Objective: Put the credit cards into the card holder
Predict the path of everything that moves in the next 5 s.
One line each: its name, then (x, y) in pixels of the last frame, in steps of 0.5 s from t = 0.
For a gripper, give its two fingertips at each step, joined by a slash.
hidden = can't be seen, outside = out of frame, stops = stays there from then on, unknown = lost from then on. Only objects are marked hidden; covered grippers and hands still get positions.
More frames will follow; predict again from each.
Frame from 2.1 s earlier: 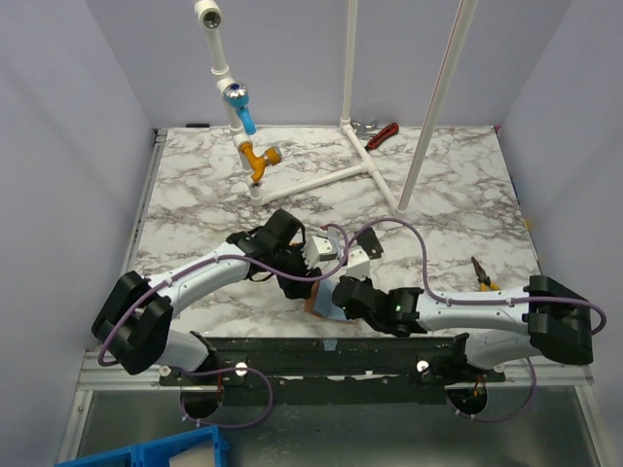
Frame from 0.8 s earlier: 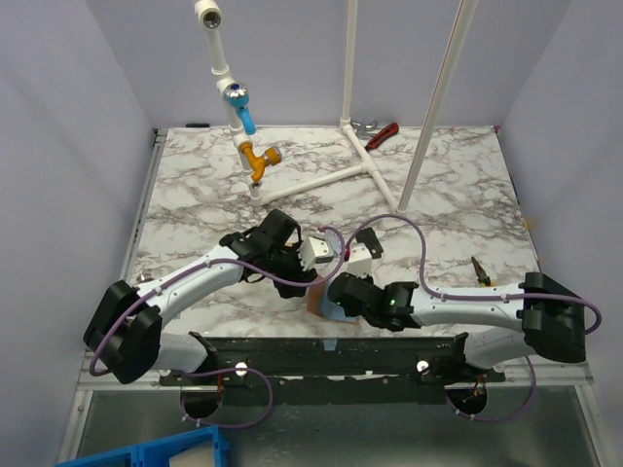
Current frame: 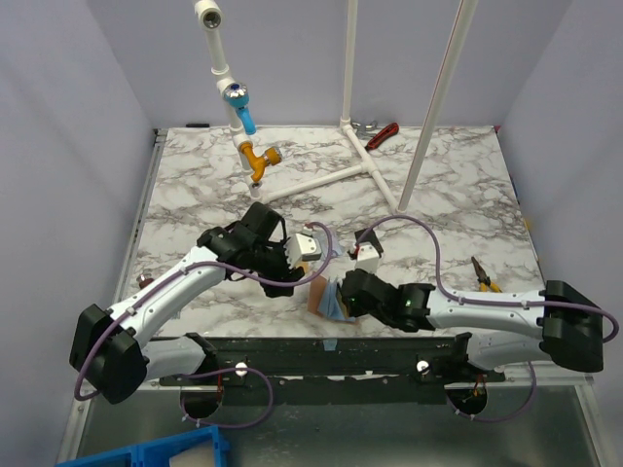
gold card with black stripe: (344, 299) (339, 299) (333, 300) (328, 301) hidden (333, 290) (333, 290) (334, 291) hidden hidden hidden
robot's left gripper: (289, 278)/(293, 294) (291, 275)/(295, 292) (307, 268)/(309, 285) (305, 286)/(304, 304) (303, 295)/(299, 313) (306, 297)/(302, 312) stops
robot's right gripper: (344, 297)/(344, 297) (341, 299)/(341, 299) (332, 295)/(332, 295) (329, 297)/(329, 297) (332, 294)/(332, 294) (341, 288)/(341, 288) (340, 285)/(340, 285) (342, 289)/(342, 289) (342, 295)/(342, 295) (340, 294)/(340, 294) (337, 292)/(337, 292)

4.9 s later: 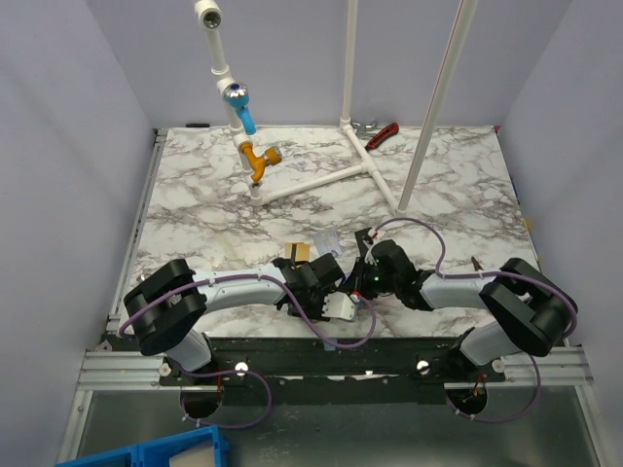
robot's left gripper: (306, 300)/(303, 313) (306, 301)/(303, 313) (306, 300)/(304, 312) (308, 297)/(307, 309) (312, 295)/(310, 308) (313, 294)/(312, 306) stops
robot's right gripper: (338, 292)/(338, 292) (337, 292)/(337, 292) (336, 294)/(341, 294) (339, 296)/(348, 296) (334, 299)/(348, 299) (338, 300)/(354, 300) (339, 302)/(355, 303) (348, 301)/(354, 301) (353, 293)/(353, 293) (346, 296)/(346, 296) (349, 301)/(350, 302)

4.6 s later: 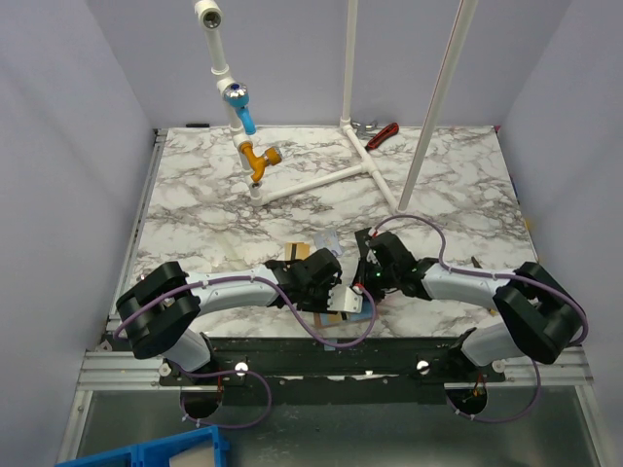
robot's left gripper: (319, 293)/(317, 305) (318, 294)/(316, 305) (318, 294)/(317, 305) (314, 295)/(312, 307) (313, 297)/(312, 309) (306, 279)/(306, 294) (302, 231)/(311, 260) (296, 219)/(311, 246) (294, 197)/(315, 218) (281, 200)/(304, 224) (240, 229)/(262, 260)
robot's right gripper: (345, 298)/(345, 298) (349, 301)/(350, 302) (343, 312)/(343, 312) (345, 309)/(345, 309) (339, 311)/(339, 311) (346, 279)/(348, 279) (339, 238)/(354, 239) (336, 232)/(356, 233) stops

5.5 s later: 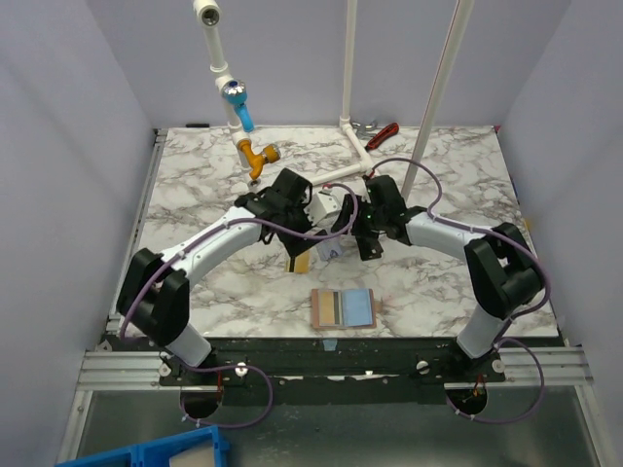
robot's left gripper: (289, 221)/(304, 249) (292, 222)/(307, 244) (296, 223)/(308, 243) (301, 228)/(310, 244) (312, 222)/(320, 237) (311, 229)/(318, 242) (302, 223)/(311, 238) (303, 221)/(312, 236) (304, 226)/(312, 240) (306, 227)/(314, 240) (312, 228)/(318, 240)
robot's right gripper: (333, 229)/(352, 232) (334, 234)/(350, 237) (334, 237)/(349, 240) (333, 237)/(344, 239) (333, 236)/(343, 239) (334, 240)/(342, 243) (338, 246)/(346, 249) (342, 248)/(348, 251) (341, 241)/(352, 246) (338, 237)/(345, 241) (340, 241)/(347, 245)

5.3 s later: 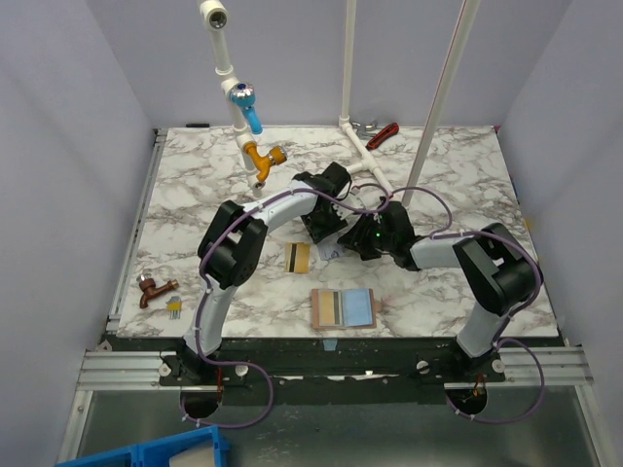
robot's left gripper: (311, 231)/(317, 242) (316, 225)/(322, 237) (319, 226)/(324, 237) (317, 230)/(323, 241) (315, 236)/(320, 247) (313, 235)/(319, 245) (309, 231)/(315, 241) (313, 222)/(322, 237) (313, 226)/(326, 242) (317, 231)/(330, 244) (314, 235)/(330, 245)
robot's right gripper: (340, 240)/(347, 245) (338, 239)/(345, 243) (338, 240)/(344, 245) (338, 243)/(344, 247) (350, 251)/(350, 251) (344, 250)/(344, 250) stops

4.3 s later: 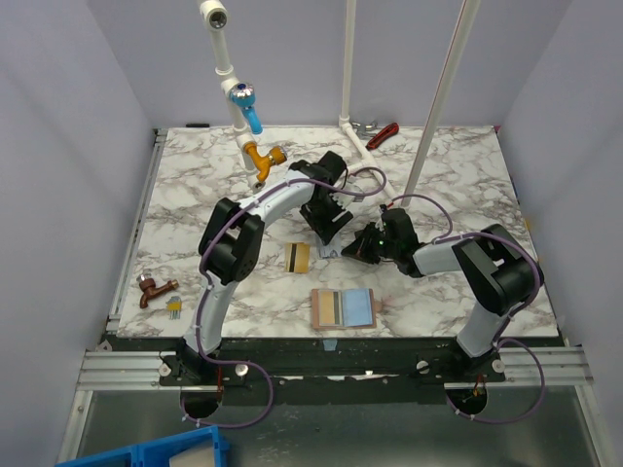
silver credit card: (330, 243) (330, 243) (329, 243) (332, 243) (336, 242) (339, 242) (341, 242) (342, 242) (342, 241) (342, 239) (343, 236)
robot's left gripper: (315, 229)/(327, 244) (316, 233)/(331, 245) (317, 238)/(334, 247) (324, 242)/(335, 247) (326, 241)/(334, 244) (332, 242)/(334, 242) (336, 243)/(336, 243) (332, 240)/(333, 240) (337, 238)/(338, 238) (334, 237)/(336, 237) (334, 244)/(336, 244)
robot's right gripper: (344, 252)/(344, 252) (344, 252)/(344, 252) (344, 252)/(344, 252) (343, 252)/(343, 252) (343, 252)/(343, 252) (343, 252)/(343, 252) (349, 250)/(350, 251) (349, 244)/(359, 251) (345, 238)/(351, 244) (347, 236)/(347, 236) (349, 234)/(349, 234)

